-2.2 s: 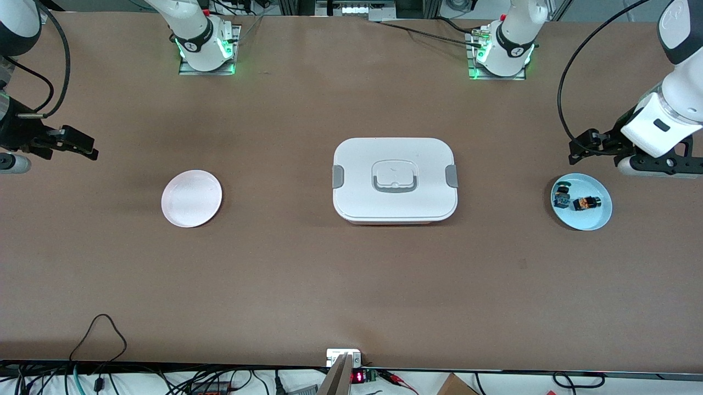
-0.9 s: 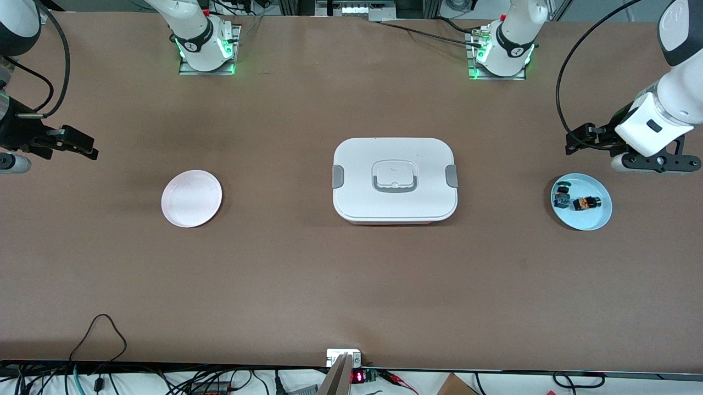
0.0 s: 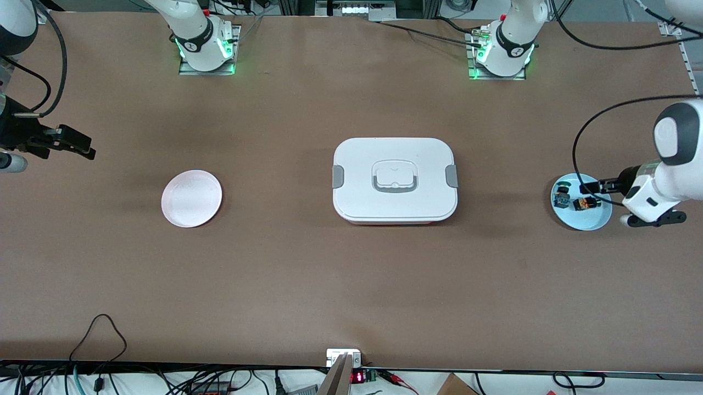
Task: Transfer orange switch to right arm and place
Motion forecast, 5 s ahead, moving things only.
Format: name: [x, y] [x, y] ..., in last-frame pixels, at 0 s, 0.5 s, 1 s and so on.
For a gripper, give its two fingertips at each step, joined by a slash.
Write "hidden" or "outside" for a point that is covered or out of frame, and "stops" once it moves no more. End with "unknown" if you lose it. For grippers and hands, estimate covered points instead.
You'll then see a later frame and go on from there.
orange and black switch: [588, 203] [588, 203] [588, 203] [588, 203] [587, 201] [587, 199] [587, 196] [539, 191] [472, 183] [421, 173] [367, 178]
robot's left gripper: [582, 189]/[615, 185] [582, 206]/[612, 204] [580, 206]/[608, 205] [577, 206]/[605, 205] [575, 205]/[598, 204] [582, 206]/[603, 206] [590, 198]/[614, 202] [526, 192]/[546, 205] [461, 168]/[469, 191] [420, 155]/[413, 185] [364, 164]/[359, 193]
robot's right gripper: [50, 155]/[92, 156] [49, 155]/[91, 156] [50, 155]/[93, 155] [50, 155]/[92, 155] [50, 154]/[92, 155] [50, 154]/[92, 155] [50, 154]/[92, 155] [50, 154]/[92, 155] [51, 153]/[93, 154] [48, 153]/[90, 154] [69, 153]/[106, 152]

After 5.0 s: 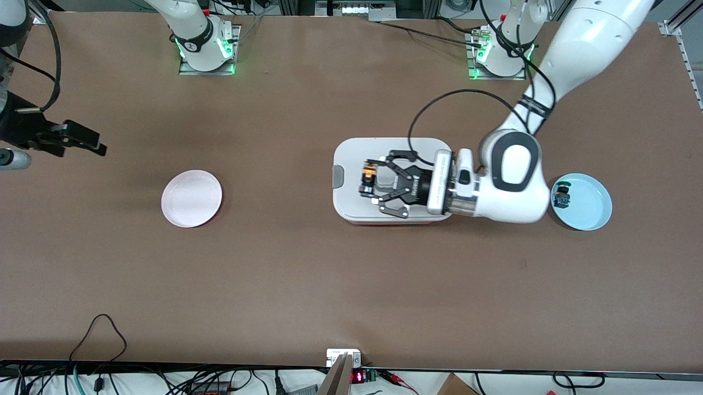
orange and black switch: [368, 178] [358, 177] [348, 177] [345, 177] stops
robot's left gripper: [368, 164]/[362, 193] [341, 161]/[338, 189] [343, 161]/[339, 190] [342, 161]/[339, 189] stops
robot's right gripper: [66, 153]/[104, 152] [128, 154]/[153, 148] [183, 157]/[194, 153] [219, 160]/[220, 166] [263, 156]/[261, 161] [298, 165]/[295, 160] [317, 168]/[312, 164] [336, 166]/[332, 163] [343, 162]/[341, 160] stops

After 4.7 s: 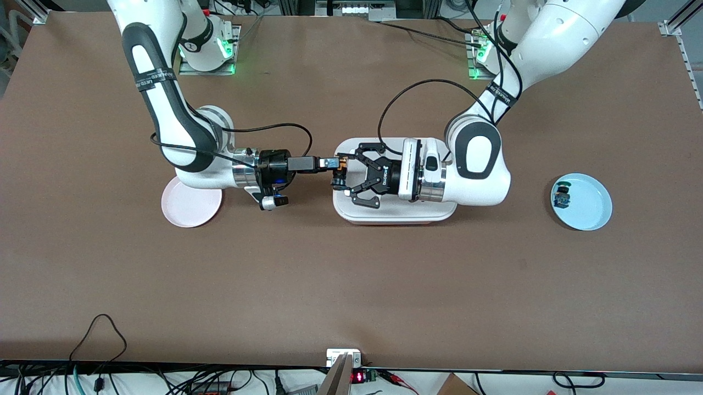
orange and black switch: [341, 173] [341, 174] [341, 174] [341, 174] [336, 177] [325, 185] [298, 195] [260, 195] [228, 194] [206, 194] [185, 195]
robot's left gripper: [337, 158]/[333, 186] [337, 158]/[334, 187] [337, 158]/[334, 187] [340, 156]/[335, 190] [342, 155]/[337, 193] [364, 150]/[356, 190] [384, 134]/[378, 173] [444, 148]/[451, 184] [499, 154]/[528, 180] [539, 167]/[582, 171] [552, 138]/[596, 137]
robot's right gripper: [344, 164]/[341, 162] [345, 166]/[342, 164] [348, 167]/[347, 165] [349, 167]/[347, 165] [348, 167]/[347, 166] [341, 173]/[339, 172] [308, 191]/[307, 189] [261, 194]/[266, 189] [220, 191]/[228, 183] [189, 193]/[196, 181] [176, 202]/[181, 188]

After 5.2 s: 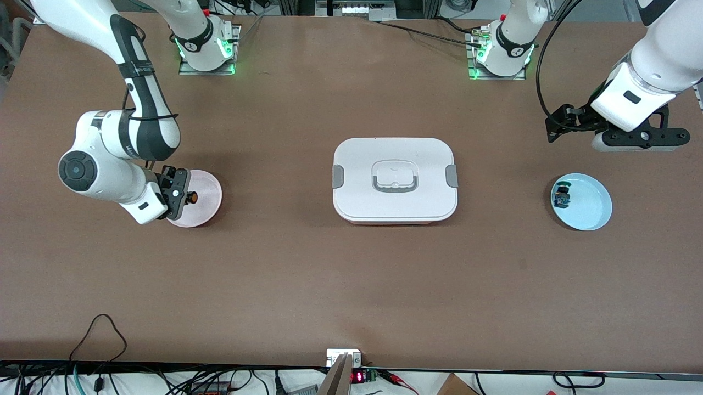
robot's right gripper: [178, 204]/[182, 191] [179, 204]/[181, 191] [183, 202]/[185, 189] [187, 200]/[188, 188] [189, 198]/[191, 186] [190, 196]/[192, 184] [185, 204]/[189, 180] [167, 211]/[176, 182] [140, 204]/[163, 177] [138, 185]/[171, 171] [132, 165]/[166, 161]

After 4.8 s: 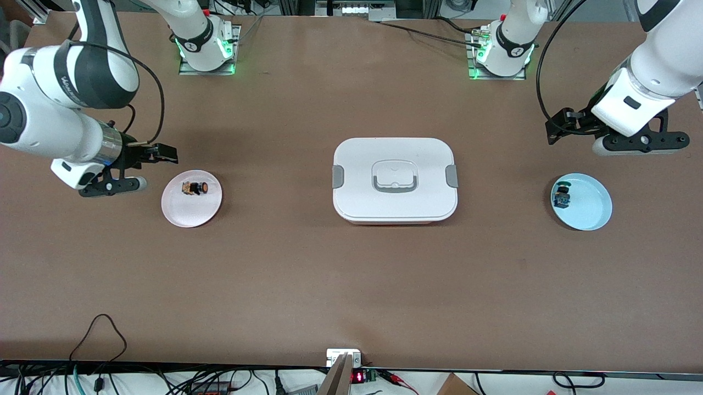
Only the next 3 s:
robot's right gripper: [141, 166]/[174, 161] [79, 166]/[119, 165] [57, 165]/[98, 166] [63, 164]/[102, 165] [55, 157]/[95, 159] [45, 150]/[87, 151] [46, 150]/[88, 151]

